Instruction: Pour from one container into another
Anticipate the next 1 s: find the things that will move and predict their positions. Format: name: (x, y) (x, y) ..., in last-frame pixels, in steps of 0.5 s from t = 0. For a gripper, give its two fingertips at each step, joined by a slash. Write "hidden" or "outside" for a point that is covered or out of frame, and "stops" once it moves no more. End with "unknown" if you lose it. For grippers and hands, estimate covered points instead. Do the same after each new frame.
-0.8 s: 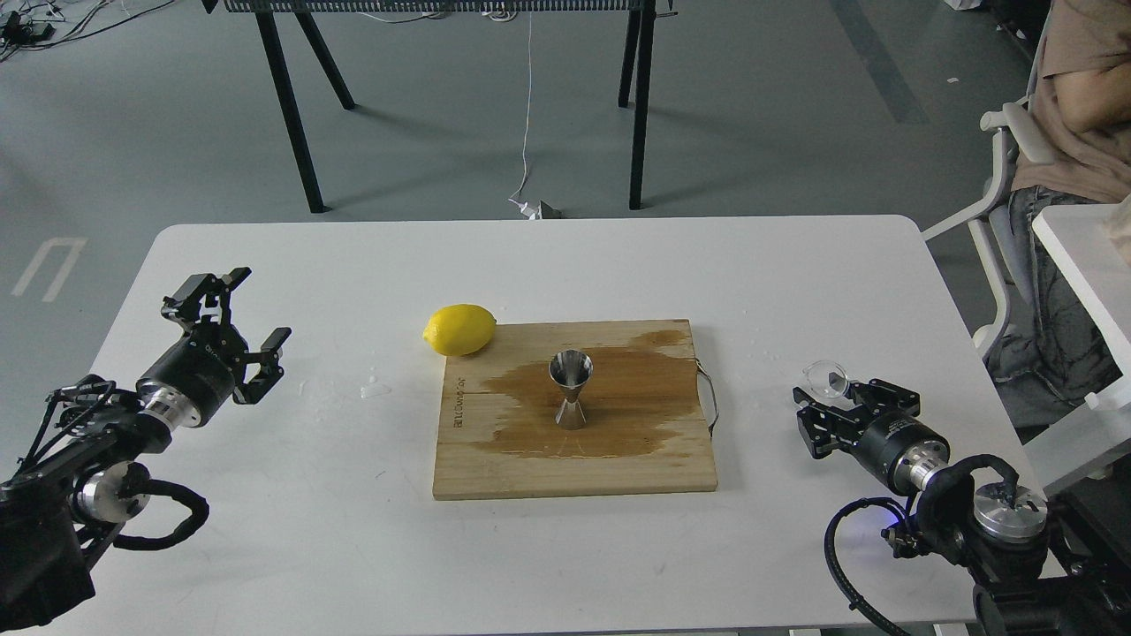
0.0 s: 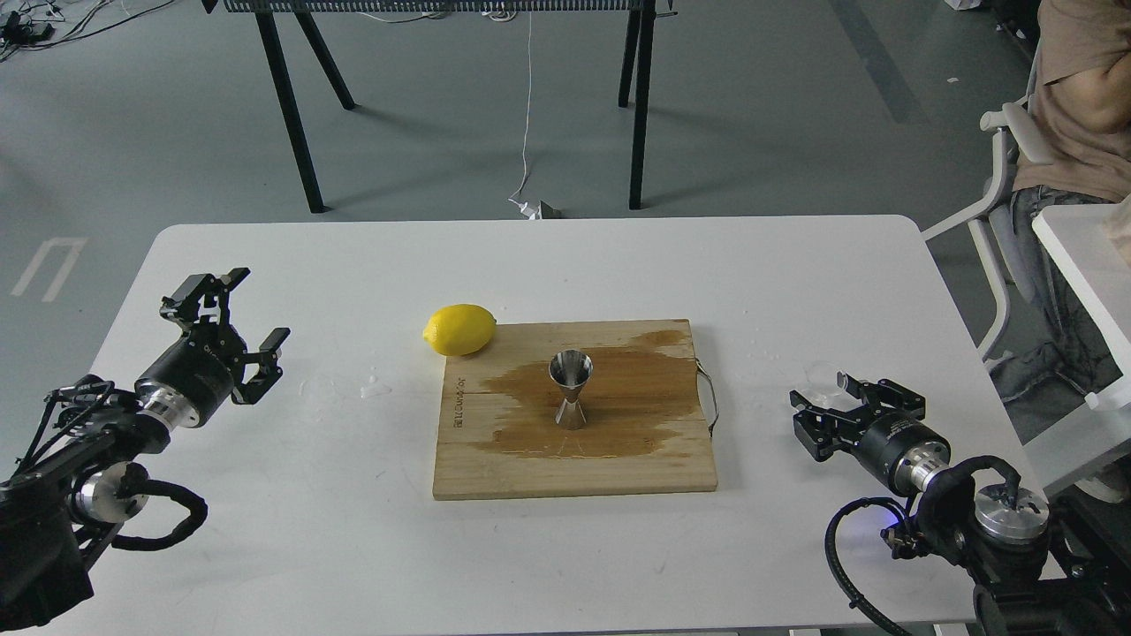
robot's right gripper: (850, 377)/(794, 398) (865, 361)/(803, 387) (898, 218)/(827, 266)

